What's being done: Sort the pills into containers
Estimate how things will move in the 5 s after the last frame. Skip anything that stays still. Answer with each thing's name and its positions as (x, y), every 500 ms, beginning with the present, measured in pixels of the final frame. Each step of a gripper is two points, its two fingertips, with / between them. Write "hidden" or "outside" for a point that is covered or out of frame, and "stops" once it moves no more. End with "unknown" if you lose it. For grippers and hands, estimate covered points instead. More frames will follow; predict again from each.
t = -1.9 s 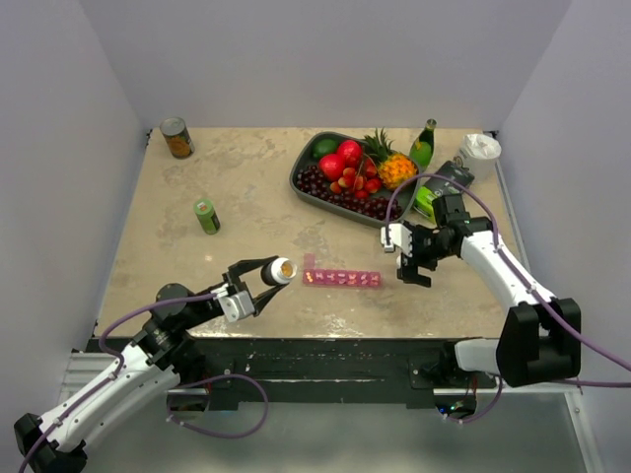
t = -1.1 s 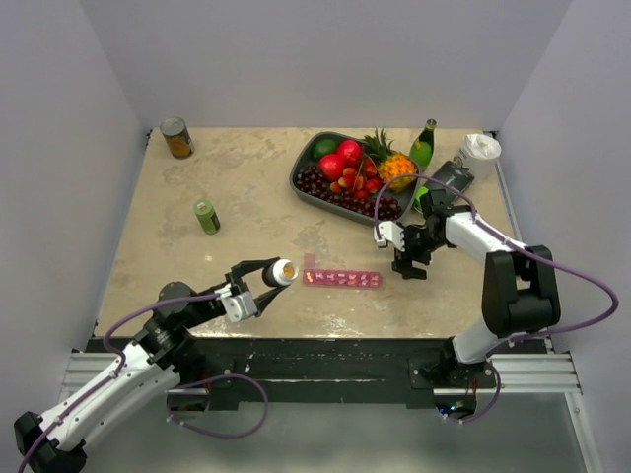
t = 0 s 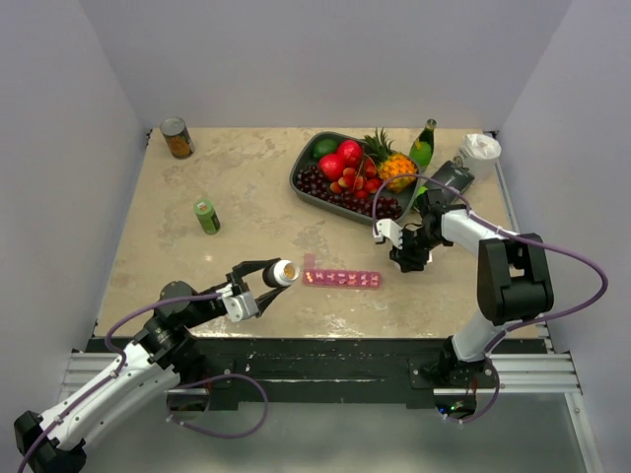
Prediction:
dark pill bottle with white neck: (280, 274) (286, 277) (297, 281) (309, 281) (316, 278) (318, 277) (317, 276) (317, 275) (314, 274) (311, 271) (309, 269)
white bottle cap: (403, 263) (388, 261) (361, 262) (349, 268) (336, 271) (334, 270) (333, 265) (332, 263) (328, 262) (322, 259) (318, 257)
robot's left gripper: (281, 260)/(290, 282) (286, 263)/(293, 285) (296, 271)/(302, 293) (309, 271)/(314, 293) (318, 269)/(323, 290) (320, 269)/(325, 291) (320, 267)/(326, 288) (320, 266)/(326, 287) (319, 266)/(326, 287) (314, 263)/(323, 282) (309, 264)/(319, 280)
robot's right gripper: (403, 269)/(403, 258) (396, 258)/(398, 245) (365, 268)/(363, 254) (354, 275)/(351, 260) (340, 278)/(335, 264) (337, 279)/(332, 264) (336, 273)/(331, 258) (336, 269)/(331, 254) (332, 273)/(327, 259) (324, 268)/(323, 254) (317, 267)/(320, 256)

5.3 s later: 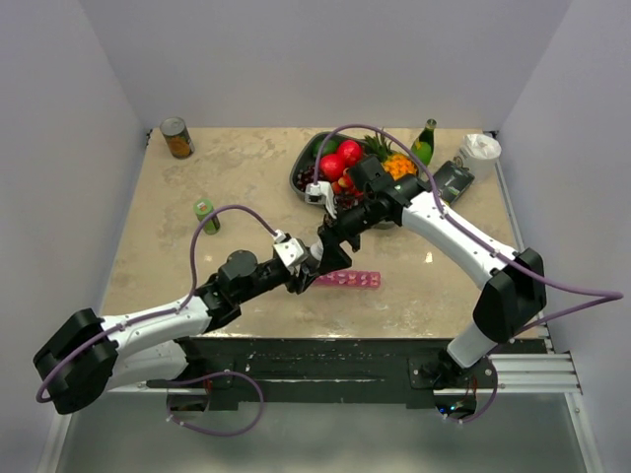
dark pill bottle with white neck: (310, 263) (314, 268) (318, 283) (320, 289) (318, 287) (317, 285) (312, 279) (306, 269) (307, 268) (315, 279) (315, 283)
white bottle cap: (318, 250) (324, 257) (330, 273) (333, 279) (331, 276) (328, 273) (322, 266) (314, 256) (315, 255) (323, 269) (325, 272)
robot's left gripper: (315, 250)/(325, 268) (316, 257)/(325, 276) (324, 280)/(327, 301) (325, 280)/(328, 301) (324, 280)/(328, 300) (321, 274)/(326, 294) (318, 271)/(324, 291) (307, 260)/(318, 277) (309, 254)/(319, 272) (321, 275)/(324, 296) (322, 279)/(324, 299)
robot's right gripper: (320, 272)/(323, 250) (345, 268)/(339, 233) (341, 283)/(320, 250) (341, 293)/(325, 271) (338, 287)/(328, 272) (332, 281)/(324, 265) (326, 277)/(321, 263) (315, 265)/(315, 252) (336, 262)/(332, 230) (339, 287)/(319, 254) (330, 284)/(320, 270)

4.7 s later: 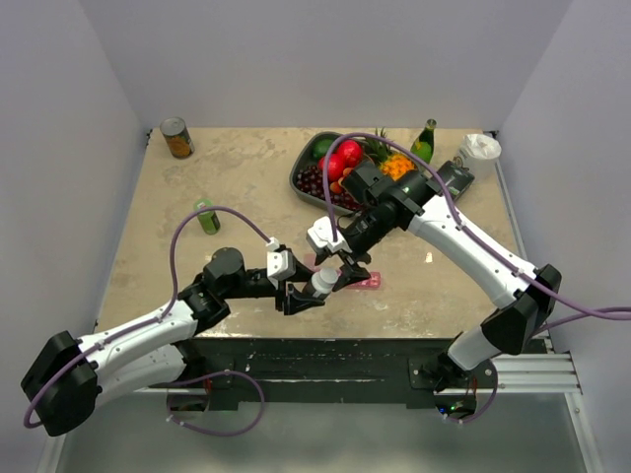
dark pill bottle with white neck: (318, 286) (313, 280) (305, 272) (308, 275) (315, 284) (315, 285) (305, 275) (298, 260) (304, 275) (310, 287) (312, 288)
white bottle cap: (327, 277) (323, 269) (312, 259) (314, 264) (322, 274) (323, 274) (311, 263) (302, 247) (309, 264) (317, 278) (319, 279)
robot's left gripper: (322, 279)/(324, 300) (320, 275)/(323, 295) (306, 265)/(315, 282) (308, 262)/(316, 280) (322, 281)/(323, 301) (321, 278)/(323, 298) (307, 268)/(316, 285) (297, 253)/(310, 269) (308, 269)/(315, 288) (314, 283)/(318, 303) (317, 285)/(320, 305)
robot's right gripper: (333, 289)/(316, 265) (327, 281)/(318, 266) (309, 268)/(309, 255) (327, 254)/(322, 219) (332, 288)/(310, 258) (324, 286)/(314, 272) (308, 274)/(307, 261) (315, 273)/(312, 243) (351, 289)/(330, 252) (342, 295)/(316, 261) (325, 294)/(312, 279)

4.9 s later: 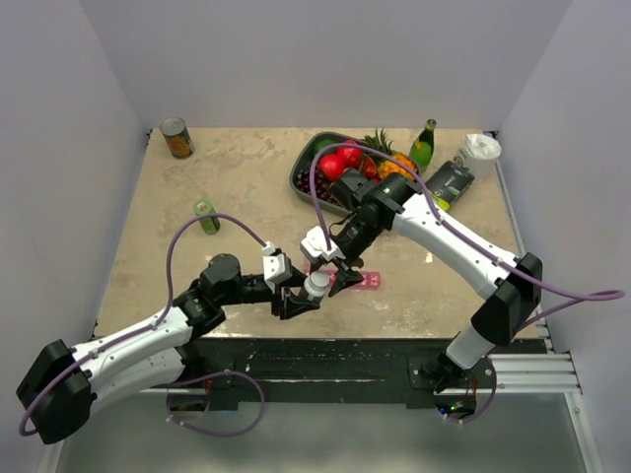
dark pill bottle with white neck: (313, 289) (310, 286) (295, 271) (287, 260) (300, 281) (309, 288) (314, 291) (315, 291) (310, 285) (302, 277) (299, 270)
white bottle cap: (319, 280) (317, 276) (301, 260) (288, 249) (303, 270) (314, 280) (320, 283) (322, 283) (318, 277) (311, 267) (308, 260)
robot's left gripper: (316, 284)/(320, 304) (313, 280)/(318, 299) (299, 260)/(310, 276) (288, 251)/(301, 268) (304, 273)/(311, 293) (315, 283)/(318, 304) (319, 285)/(321, 307) (320, 285)/(322, 306) (319, 284)/(322, 305) (311, 273)/(317, 293) (297, 255)/(309, 271)
robot's right gripper: (329, 295)/(311, 275) (319, 288)/(311, 275) (304, 282)/(304, 262) (325, 282)/(320, 252) (350, 286)/(333, 249) (345, 295)/(318, 260) (342, 295)/(314, 261) (332, 294)/(309, 267) (326, 293)/(313, 277) (314, 281)/(308, 267) (303, 264)/(307, 245)

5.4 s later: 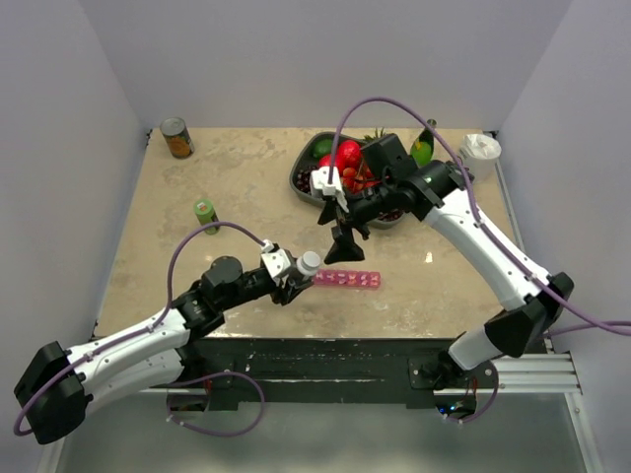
dark pill bottle with white neck: (304, 269) (312, 293) (315, 299) (315, 300) (305, 280) (297, 261) (303, 273) (312, 293) (312, 289) (311, 279) (314, 283)
white bottle cap: (311, 260) (319, 286) (323, 291) (323, 291) (310, 270) (300, 250) (306, 263) (317, 284) (318, 280) (318, 270) (323, 275)
robot's left gripper: (303, 262)/(313, 281) (316, 287)/(319, 308) (321, 294)/(321, 315) (321, 294)/(322, 315) (309, 272)/(317, 291) (297, 250)/(310, 265) (313, 274)/(320, 293) (320, 290)/(322, 311) (310, 272)/(317, 291) (303, 251)/(315, 268) (318, 279)/(322, 301)
robot's right gripper: (325, 261)/(318, 224) (344, 293)/(318, 257) (339, 303)/(310, 272) (329, 302)/(316, 288) (311, 283)/(306, 268) (299, 265)/(304, 237) (336, 288)/(314, 251) (322, 296)/(309, 281) (310, 278)/(306, 263) (317, 247)/(322, 218) (345, 280)/(323, 243)

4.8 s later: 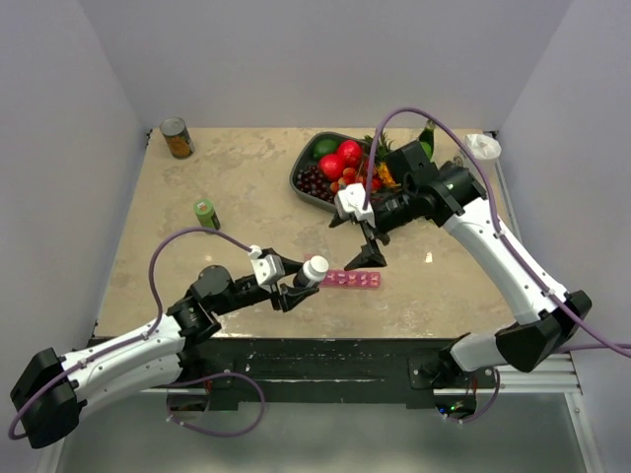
dark pill bottle with white neck: (310, 274) (317, 289) (315, 287) (310, 277) (312, 280) (315, 282) (312, 282) (301, 266) (305, 272) (306, 277) (305, 281)
white bottle cap: (317, 265) (327, 282) (325, 278) (318, 267) (320, 270) (322, 273) (320, 273) (309, 253) (311, 261) (313, 267) (313, 270)
robot's left gripper: (311, 267)/(318, 287) (320, 283)/(324, 304) (319, 281)/(323, 302) (307, 257)/(318, 274) (302, 238)/(316, 254) (318, 274)/(322, 294) (320, 280)/(323, 301) (301, 259)/(313, 275) (304, 265)/(314, 282) (311, 274)/(318, 293) (311, 274)/(319, 292)
robot's right gripper: (344, 266)/(330, 226) (338, 294)/(317, 265) (332, 290)/(321, 274) (314, 262)/(315, 250) (318, 249)/(325, 222) (344, 290)/(321, 254) (330, 288)/(319, 272) (310, 260)/(312, 245) (327, 271)/(316, 234) (321, 295)/(303, 261) (313, 286)/(305, 268)

